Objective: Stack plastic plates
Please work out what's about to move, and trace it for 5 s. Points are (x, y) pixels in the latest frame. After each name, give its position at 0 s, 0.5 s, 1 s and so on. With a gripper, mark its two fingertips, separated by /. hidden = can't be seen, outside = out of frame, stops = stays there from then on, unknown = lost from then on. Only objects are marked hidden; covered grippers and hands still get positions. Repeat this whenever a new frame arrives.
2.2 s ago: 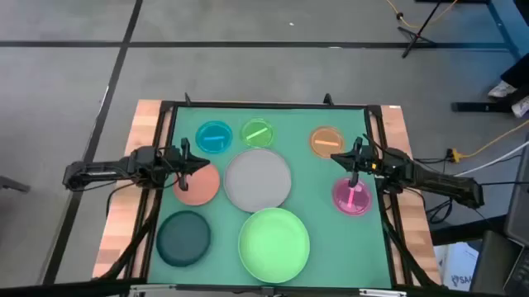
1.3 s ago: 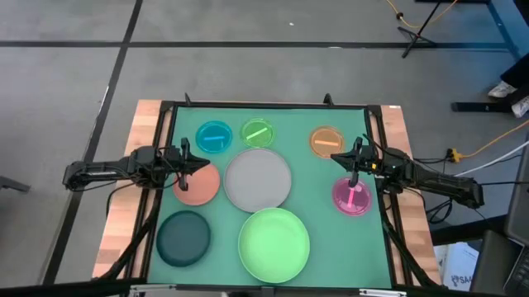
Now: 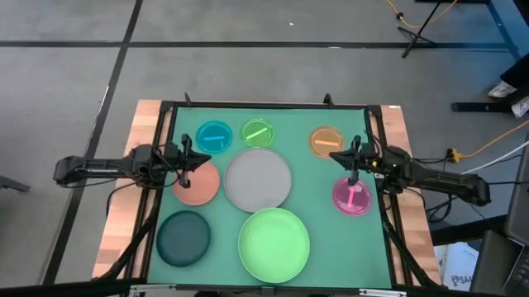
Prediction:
large light green plate: (274, 245) (274, 245) (274, 245) (274, 245) (279, 248) (277, 239) (265, 215) (262, 201) (258, 186) (257, 181) (257, 181)
robot's left gripper: (212, 158)/(212, 158) (225, 170)/(225, 170) (229, 187)/(229, 187) (229, 186)/(229, 186) (229, 186)/(229, 186) (229, 186)/(229, 186) (228, 185)/(228, 185) (228, 185)/(228, 185) (228, 185)/(228, 185) (228, 185)/(228, 185) (234, 199)/(234, 199)
robot's right gripper: (329, 155)/(329, 155) (308, 181)/(308, 181) (289, 212)/(289, 209) (292, 221)/(295, 211) (291, 218)/(292, 216) (289, 211)/(289, 211) (278, 176)/(278, 176) (274, 154)/(274, 154) (274, 156)/(275, 155) (274, 160)/(278, 154) (279, 205)/(280, 196)

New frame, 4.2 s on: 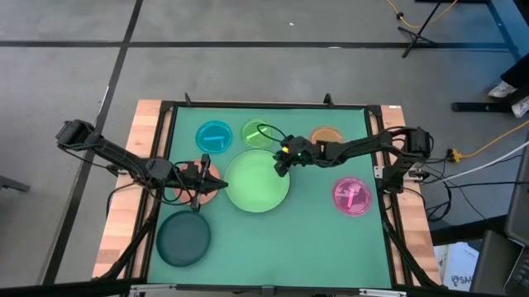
robot's left gripper: (228, 185)/(228, 185) (230, 187)/(230, 187) (231, 211)/(231, 211) (215, 218)/(215, 222) (185, 212)/(185, 218) (180, 210)/(181, 216) (178, 210)/(180, 216) (180, 209)/(181, 215) (177, 208)/(179, 214) (176, 207)/(177, 213) (179, 215)/(180, 219)
robot's right gripper: (273, 157)/(276, 153) (274, 177)/(277, 170) (284, 220)/(283, 211) (287, 228)/(286, 219) stops

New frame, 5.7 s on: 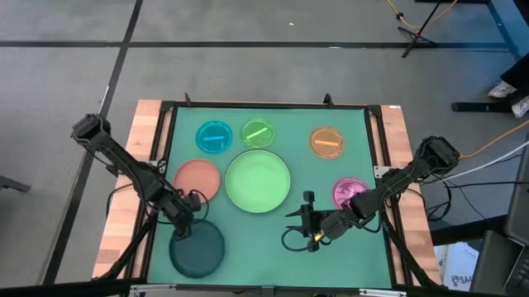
dark teal plate: (197, 249) (227, 221) (244, 196) (253, 184) (256, 178) stops
salmon plate: (196, 181) (196, 181) (196, 181) (196, 181) (196, 181) (196, 181) (196, 181) (196, 181) (198, 181) (209, 178) (219, 175)
robot's left gripper: (190, 223)/(190, 223) (215, 201)/(216, 201) (231, 168)/(231, 168) (236, 164)/(237, 165) (238, 163)/(239, 164) (236, 164)/(239, 169) (224, 195)/(226, 201) (211, 198)/(213, 204) (207, 197)/(208, 202) (205, 200)/(205, 201) (214, 195)/(214, 195)

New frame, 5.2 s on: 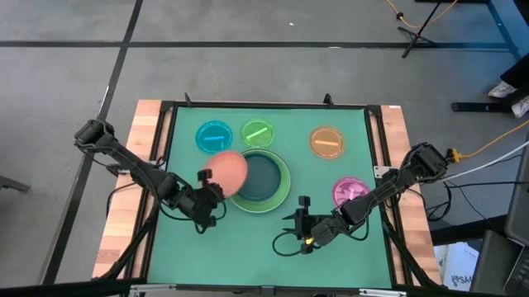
salmon plate: (224, 174) (249, 175) (256, 174) stops
translucent pink plate: (351, 196) (351, 196) (351, 196) (351, 196) (351, 196) (351, 196) (351, 196) (350, 192) (328, 190) (288, 192) (257, 184)
robot's left gripper: (226, 197)/(226, 198) (249, 198)/(249, 198) (254, 197)/(254, 198) (254, 196)/(254, 199) (256, 206)/(256, 212) (253, 225)/(252, 231) (252, 225)/(251, 231) (252, 225)/(252, 231) (249, 229)/(248, 236) (240, 235)/(239, 241) (240, 234)/(239, 241)
robot's right gripper: (283, 228)/(283, 219) (283, 228)/(283, 219) (283, 228)/(283, 219) (282, 226)/(282, 217) (295, 218)/(297, 210) (330, 211)/(334, 204) (333, 210)/(338, 204) (337, 205)/(339, 204) (328, 205)/(328, 204) (295, 209)/(295, 209) (268, 201)/(268, 201)

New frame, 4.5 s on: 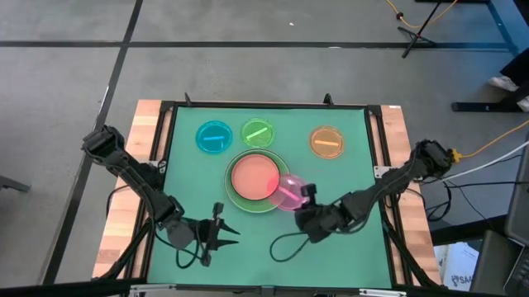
translucent pink plate: (288, 192) (257, 184) (259, 174) stops
translucent orange plate: (326, 142) (326, 142) (326, 142) (326, 142) (326, 142) (326, 142) (326, 142) (323, 142) (317, 141) (306, 143) (276, 162)
robot's left gripper: (240, 235)/(239, 241) (240, 234)/(239, 241) (240, 234)/(239, 241) (240, 234)/(239, 241) (244, 228)/(243, 235) (253, 216)/(253, 222) stops
robot's right gripper: (295, 209)/(295, 209) (268, 201)/(268, 201) (263, 191)/(263, 191) (264, 194)/(264, 188) (288, 186)/(288, 178) (311, 169)/(313, 162) (319, 158)/(321, 152) (319, 154)/(320, 152) (320, 154)/(320, 154) (306, 159)/(306, 159) (283, 178)/(283, 178)

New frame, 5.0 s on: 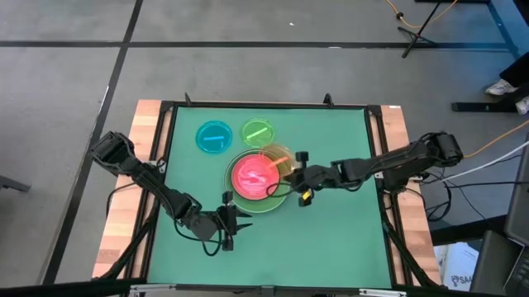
translucent orange plate: (276, 162) (259, 172) stops
robot's left gripper: (252, 217)/(253, 224) (253, 217)/(253, 224) (253, 217)/(253, 224) (251, 216)/(251, 223) (240, 185)/(241, 191) (231, 156)/(235, 165) (223, 156)/(225, 165) (218, 148)/(220, 157) (217, 147)/(219, 155) (217, 150)/(217, 150) (222, 149)/(222, 149)
robot's right gripper: (283, 178)/(283, 178) (267, 190)/(267, 190) (267, 192)/(267, 188) (269, 190)/(269, 181) (279, 167)/(280, 158) (282, 149)/(284, 140) (289, 157)/(290, 148) stops

